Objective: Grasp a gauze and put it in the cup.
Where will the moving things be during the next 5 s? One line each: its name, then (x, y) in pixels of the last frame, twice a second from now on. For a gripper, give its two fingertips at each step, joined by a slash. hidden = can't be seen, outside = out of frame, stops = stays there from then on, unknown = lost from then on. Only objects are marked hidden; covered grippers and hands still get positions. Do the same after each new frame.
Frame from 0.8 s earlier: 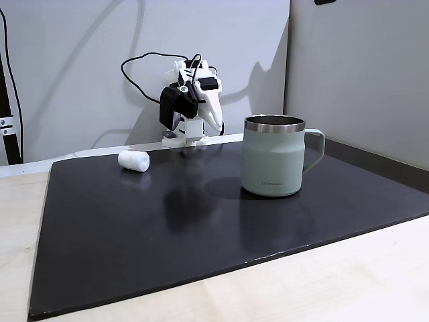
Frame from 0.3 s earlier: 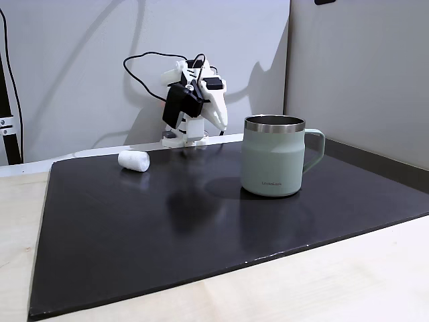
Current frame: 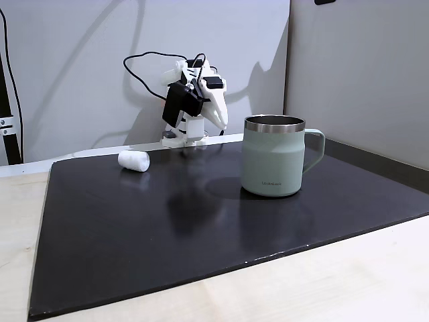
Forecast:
white gauze roll: (134, 160) (134, 160) (134, 160) (134, 160) (134, 160) (135, 160) (137, 160) (140, 158) (142, 155) (150, 117) (168, 84)
white robot gripper: (224, 129)/(226, 127) (209, 95)/(212, 93) (172, 79)/(176, 84) (151, 96)/(161, 99) (139, 117)/(151, 116) (135, 141)/(146, 136) (132, 162)/(144, 153) (132, 168)/(142, 159) (134, 163)/(141, 157) (141, 125)/(148, 120) (159, 92)/(165, 90)

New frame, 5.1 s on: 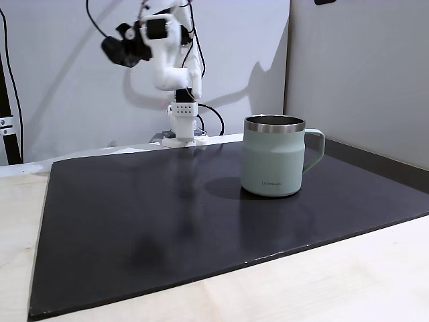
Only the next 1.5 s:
white gauze roll: (172, 78) (224, 84) (263, 90) (276, 96)
white robot gripper: (163, 87)/(168, 85) (217, 92)/(215, 89) (259, 100)/(248, 100) (272, 105)/(256, 113)

